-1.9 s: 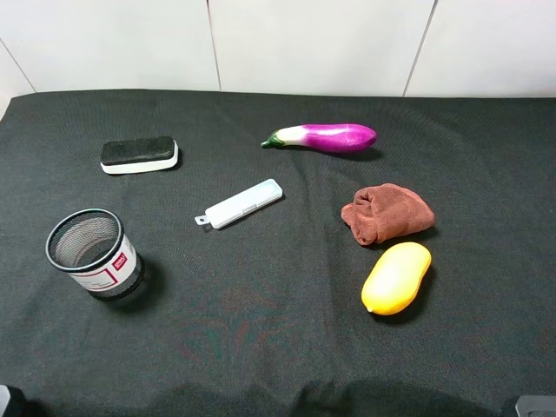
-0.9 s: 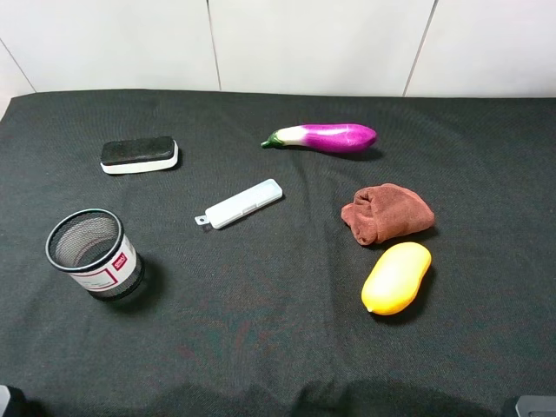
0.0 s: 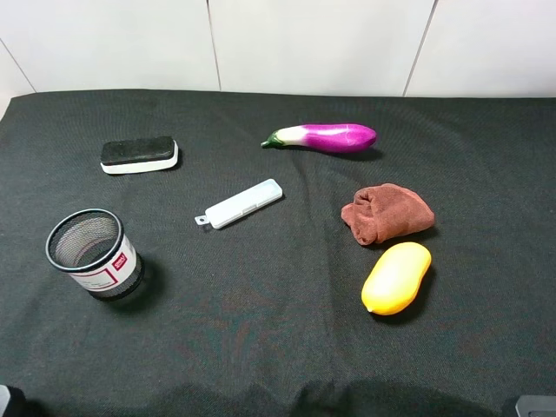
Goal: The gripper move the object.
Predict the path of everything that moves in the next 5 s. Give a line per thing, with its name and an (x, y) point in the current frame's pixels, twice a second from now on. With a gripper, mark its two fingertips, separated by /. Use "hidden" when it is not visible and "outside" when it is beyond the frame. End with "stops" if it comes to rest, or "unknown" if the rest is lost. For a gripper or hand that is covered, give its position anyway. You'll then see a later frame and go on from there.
black robot gripper: outside outside outside outside (32, 238)/(0, 246) (61, 242)/(1, 245) (77, 242)/(8, 243) (94, 243)/(30, 241) (102, 247)/(40, 245) (106, 249)/(45, 247) (106, 248)/(45, 247)

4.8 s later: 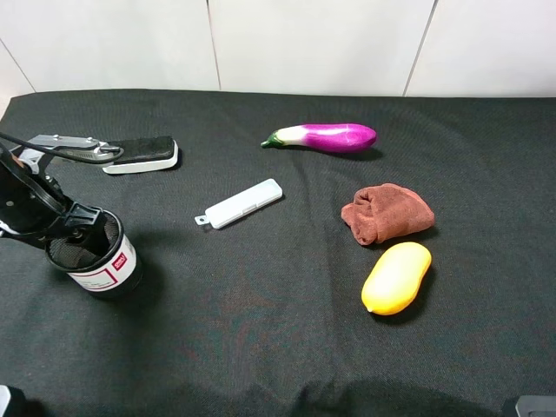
black mesh pen holder with white label: (96, 255) (96, 255) (96, 255) (96, 255) (96, 255) (96, 255) (96, 255) (96, 250) (94, 246) (92, 237) (88, 213)
black robot gripper: (106, 248)/(45, 247) (106, 248)/(45, 247) (106, 248)/(45, 246) (107, 251)/(48, 249) (108, 253)/(50, 252) (107, 252)/(50, 251) (106, 251)/(50, 250) (96, 252)/(61, 253) (86, 251)/(71, 253) (82, 242)/(73, 244) (76, 212)/(67, 215)

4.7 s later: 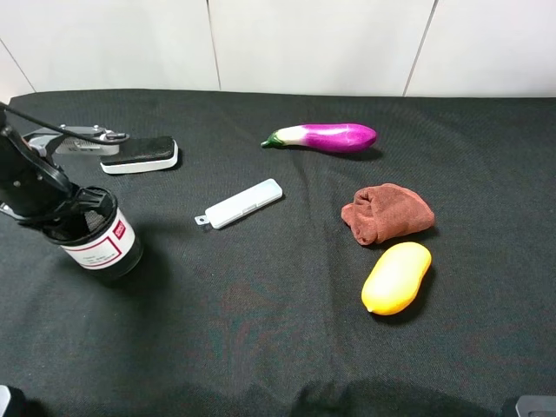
black mesh pen holder with white label: (92, 233) (85, 201) (79, 170) (68, 122) (75, 105) (109, 83) (165, 81) (211, 81) (214, 90) (222, 102) (226, 108)
black robot gripper: (82, 236)/(72, 239) (73, 199)/(64, 202) (65, 162)/(55, 164) (52, 108)/(42, 112) (61, 93)/(51, 97) (96, 73)/(87, 76) (153, 71)/(145, 74) (200, 73)/(193, 75) (205, 85)/(198, 88) (213, 100)/(206, 103) (218, 107)/(211, 110)

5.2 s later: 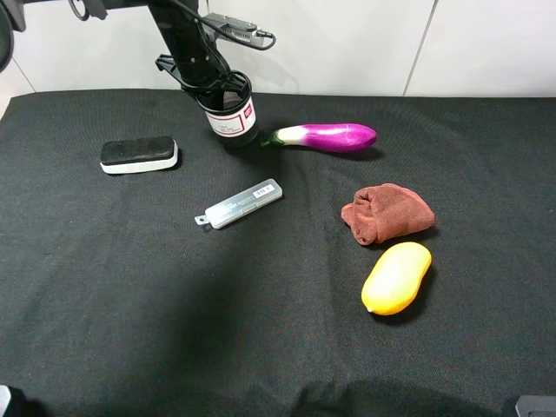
black mesh pen holder with white label: (227, 109) (228, 116) (230, 116) (232, 123) stops
black robot gripper: (219, 109)/(212, 111) (221, 115)/(214, 118) (222, 116)/(215, 118) (230, 116)/(205, 117) (238, 116)/(197, 112) (233, 101)/(188, 90) (212, 50)/(159, 37) (161, 35)/(103, 24) (38, 88)/(0, 85) outside outside

